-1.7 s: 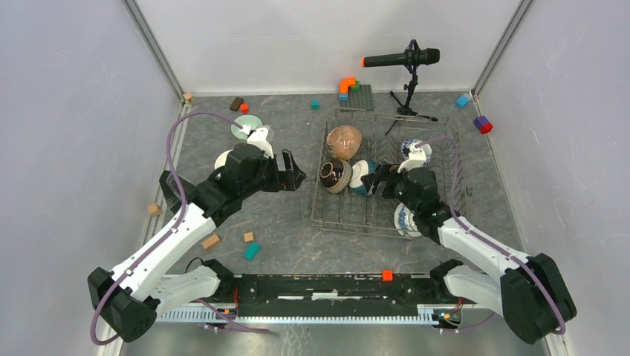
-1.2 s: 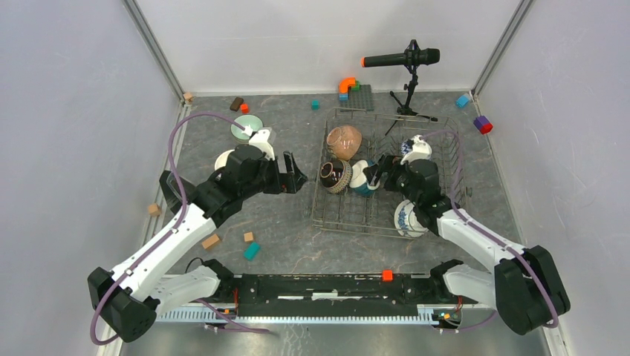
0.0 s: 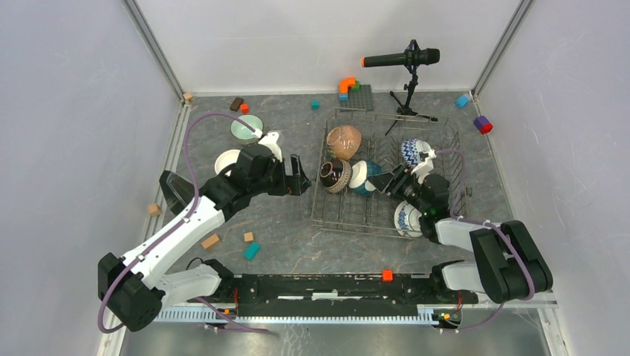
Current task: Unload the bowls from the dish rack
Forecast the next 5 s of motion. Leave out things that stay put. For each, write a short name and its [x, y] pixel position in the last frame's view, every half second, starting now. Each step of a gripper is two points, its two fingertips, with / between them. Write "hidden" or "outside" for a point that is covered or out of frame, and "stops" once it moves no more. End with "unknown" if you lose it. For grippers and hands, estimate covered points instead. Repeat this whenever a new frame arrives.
teal bowl with cream interior: [365, 177] [364, 178] [362, 179] [360, 183] [360, 183] [361, 184] [356, 173] [349, 161] [345, 187] [341, 212] [335, 230]
robot's left gripper: [286, 183]/[310, 183] [288, 186]/[312, 187] [287, 194]/[311, 193] [287, 194]/[312, 192] [288, 194]/[312, 193] [287, 193]/[312, 192] [281, 187]/[306, 185] [265, 156]/[292, 151] [256, 142]/[282, 142] [281, 169]/[304, 178] [299, 188]/[322, 207]
robot's right gripper: [368, 177]/[376, 180] [368, 177]/[372, 180] [363, 178]/[366, 179] [359, 180]/[361, 181] [358, 182]/[359, 182] [359, 182]/[359, 182] [363, 181]/[364, 181] [337, 174]/[338, 173] [325, 212]/[325, 211] [337, 236]/[337, 234] [337, 248]/[337, 246]

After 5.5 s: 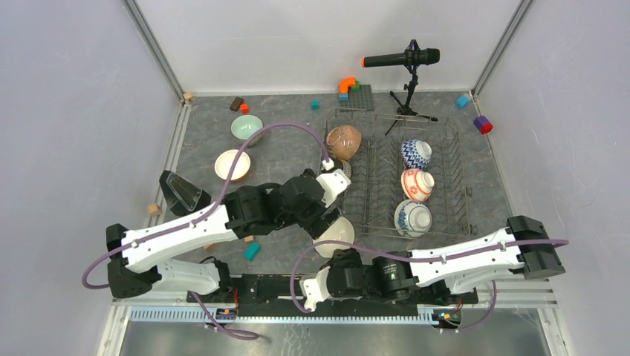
teal bowl with cream interior: [334, 237] [332, 240] [330, 239] [331, 239] [321, 192] [302, 173] [298, 176] [297, 176] [299, 176] stops
robot's left gripper: [311, 198]/[329, 221] [314, 209]/[324, 223] [320, 217]/[321, 220] [321, 218]/[322, 220] [303, 177]/[305, 177] [282, 164]/[284, 164] [280, 168]/[281, 168] [278, 169]/[279, 169] [279, 170]/[280, 170] [281, 172]/[283, 173] [283, 174]/[284, 175]
robot's right gripper: [336, 252]/[336, 251] [335, 254]/[334, 253] [333, 254]/[333, 252] [331, 270]/[323, 240] [317, 263]/[324, 227] [343, 173]/[374, 157] [356, 149]/[384, 145] [359, 139]/[387, 138] [340, 167]/[365, 159] [320, 165]/[340, 156] [315, 172]/[329, 165]

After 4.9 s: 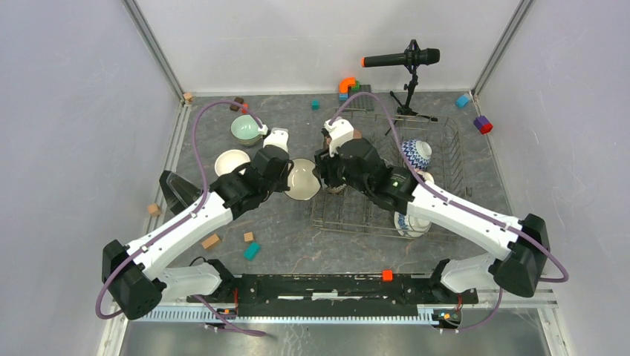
teal bowl with cream interior: [302, 179] [302, 181] [303, 181] [305, 182] [306, 185] [372, 136] [432, 134] [396, 137] [335, 156] [316, 172] [313, 176]
robot's left gripper: [283, 174]/[284, 174] [283, 176]/[285, 176] [283, 176]/[285, 176] [285, 176]/[286, 176] [278, 170]/[305, 173] [273, 162]/[301, 164] [272, 163]/[300, 165] [271, 169]/[299, 170] [260, 160]/[289, 160] [277, 166]/[305, 170] [284, 171]/[301, 174]
robot's right gripper: [315, 170]/[330, 162] [312, 171]/[324, 165] [314, 173]/[320, 169] [319, 170]/[319, 170] [322, 174]/[322, 173] [402, 127]/[403, 127] [471, 147]/[472, 147] [416, 138]/[416, 138] [339, 151]/[339, 151] [336, 160]/[336, 160] [328, 163]/[329, 163]

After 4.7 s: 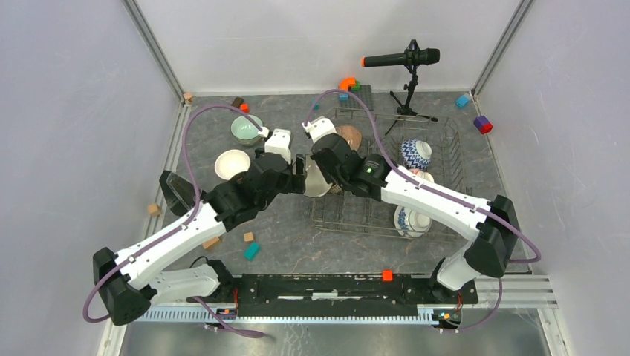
teal bowl with cream interior: [314, 176] [311, 177] [309, 182] [302, 175] [294, 147] [294, 128] [298, 133] [298, 137] stops
robot's left gripper: [281, 168]/[305, 173] [288, 172]/[297, 173] [290, 171]/[294, 172] [284, 173]/[286, 174] [274, 139]/[276, 139] [278, 131]/[279, 131] [282, 140]/[283, 139] [282, 143]/[283, 142] [281, 148]/[288, 145] [269, 133]/[290, 123] [275, 155]/[296, 148]
robot's right gripper: [330, 163]/[330, 163] [328, 163]/[329, 162] [322, 164]/[328, 161] [319, 166]/[343, 153] [357, 202]/[378, 189] [362, 212]/[382, 198] [367, 212]/[386, 199] [368, 214]/[388, 201] [370, 214]/[391, 201] [370, 208]/[396, 194] [355, 185]/[382, 175]

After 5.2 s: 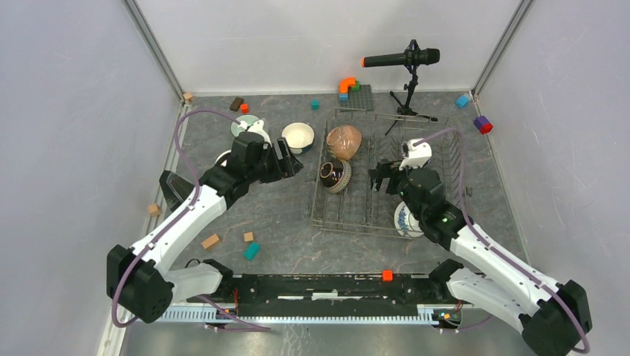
robot's left gripper: [282, 171]/[302, 166] [297, 173]/[316, 171] [297, 176]/[316, 174] [292, 184]/[313, 182] [292, 186]/[313, 184] [293, 187]/[313, 186] stops
robot's right gripper: [370, 170]/[397, 166] [358, 186]/[377, 182] [345, 181]/[361, 182] [339, 174]/[351, 177] [339, 173]/[346, 175] [334, 175]/[339, 176] [328, 171]/[330, 172] [327, 173]/[329, 173] [328, 175]/[328, 175] [332, 178]/[332, 178] [336, 177]/[336, 177]

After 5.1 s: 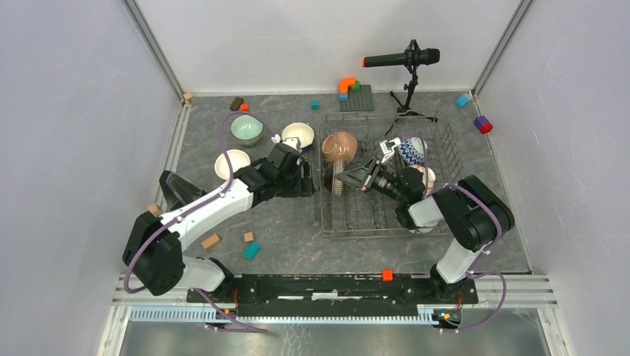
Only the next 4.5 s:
dark patterned bowl with tan interior: [335, 178] [338, 183] [339, 175] [345, 171] [336, 194] [329, 227] [326, 240] [324, 242] stops
robot's left gripper: [294, 190]/[314, 190] [293, 190]/[313, 190] [287, 181]/[309, 180] [260, 159]/[288, 155] [272, 142]/[299, 147] [292, 174]/[315, 196] [305, 198]/[320, 221] [309, 204]/[319, 220] [307, 202]/[320, 224] [312, 215]/[319, 228]
robot's right gripper: [336, 175]/[337, 175] [339, 179]/[339, 179] [343, 176]/[343, 176] [337, 182]/[338, 181] [329, 216]/[329, 214] [334, 245]/[334, 243] [334, 254]/[334, 253] [333, 257]/[332, 256] stops

